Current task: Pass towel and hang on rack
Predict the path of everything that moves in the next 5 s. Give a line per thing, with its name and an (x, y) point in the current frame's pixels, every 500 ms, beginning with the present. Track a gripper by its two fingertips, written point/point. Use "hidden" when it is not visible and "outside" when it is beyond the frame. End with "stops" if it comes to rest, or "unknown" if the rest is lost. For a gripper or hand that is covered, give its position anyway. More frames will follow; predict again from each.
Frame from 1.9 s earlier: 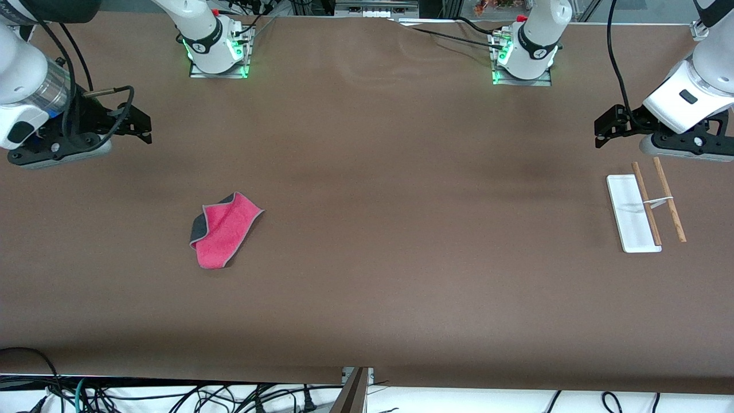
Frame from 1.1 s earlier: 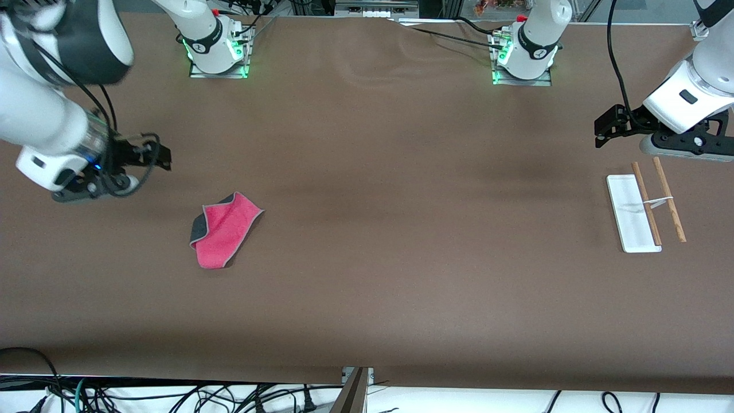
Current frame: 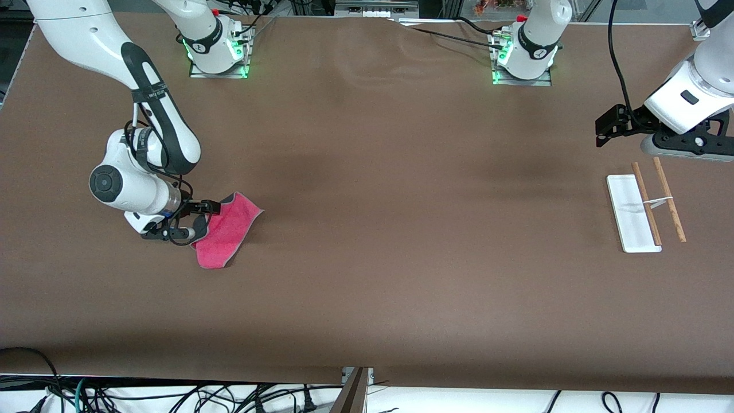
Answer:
pink and grey towel: (224, 229) (224, 229) (224, 229) (225, 224) (227, 196) (278, 160) (351, 151) (372, 143) (385, 144) stops
robot's left gripper: (599, 143)/(646, 148) (599, 142)/(646, 147) (599, 142)/(646, 147) (599, 142)/(646, 147) (599, 142)/(646, 147) (593, 145)/(640, 151) (564, 132)/(606, 141) (523, 118)/(554, 139) (491, 112)/(509, 143) (473, 134)/(481, 173) (436, 151)/(437, 194)
robot's right gripper: (189, 212)/(217, 212) (198, 212)/(213, 212) (206, 212)/(207, 212) (204, 206)/(205, 206) (194, 168)/(195, 168) (262, 125)/(262, 125) (338, 111)/(338, 111) (376, 107)/(376, 107) (392, 102)/(393, 103) stops

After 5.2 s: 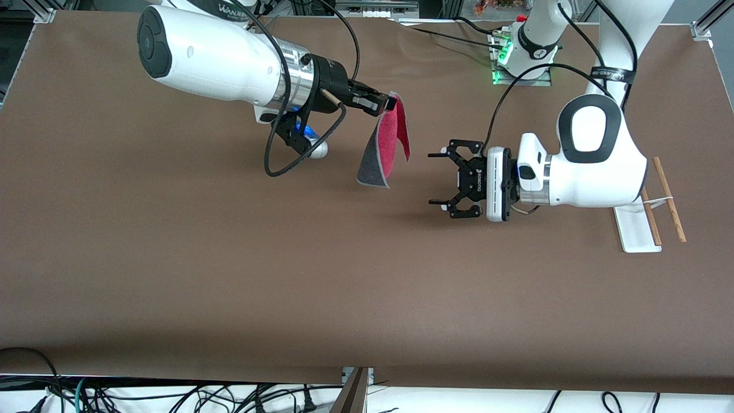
pink and grey towel: (384, 143) (388, 145) (385, 145) (386, 145) (385, 145) (389, 150) (392, 174) (400, 204) (439, 215) (495, 205) (557, 210)
robot's left gripper: (429, 157)/(430, 199) (404, 159)/(404, 201) (389, 159)/(387, 197) (380, 161)/(379, 192) (376, 176)/(376, 177) (376, 176)/(376, 177) (376, 177)/(376, 178) (399, 184)/(399, 185) (448, 195)/(448, 196) (536, 198)/(536, 199) (652, 200)/(652, 201)
robot's right gripper: (392, 104)/(393, 104) (393, 104)/(393, 104) (393, 104)/(393, 104) (393, 104)/(393, 104) (393, 104)/(393, 104) (392, 104)/(394, 105) (369, 113)/(387, 126) (311, 135)/(343, 151) (207, 163)/(245, 167) (133, 155)/(177, 153) (121, 152)/(167, 150)

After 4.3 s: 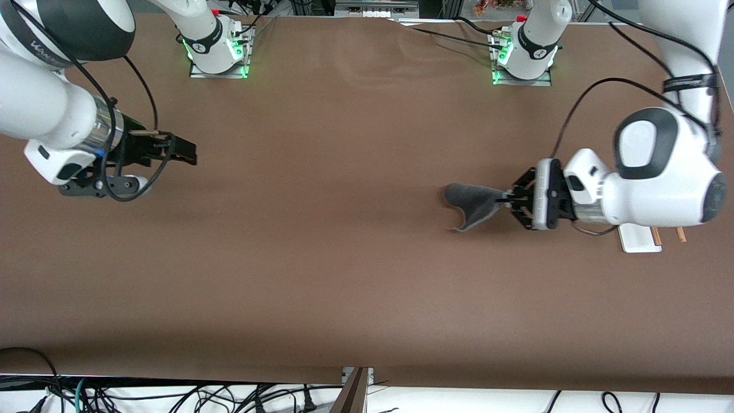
pink and grey towel: (473, 203) (534, 208) (596, 213) (656, 218) (661, 213) (666, 209) (665, 209) (657, 211) stops
robot's left gripper: (497, 199)/(497, 199) (623, 202)/(623, 202) (696, 200)/(696, 200) (726, 196)/(727, 196) outside (729, 198)/(729, 199) (723, 198)/(730, 207) (729, 192)/outside (733, 186)/outside (675, 176)/(712, 203) (624, 174)/(670, 181)
robot's right gripper: (153, 162)/(195, 161) (122, 151)/(168, 149) (115, 155)/(162, 154) stops

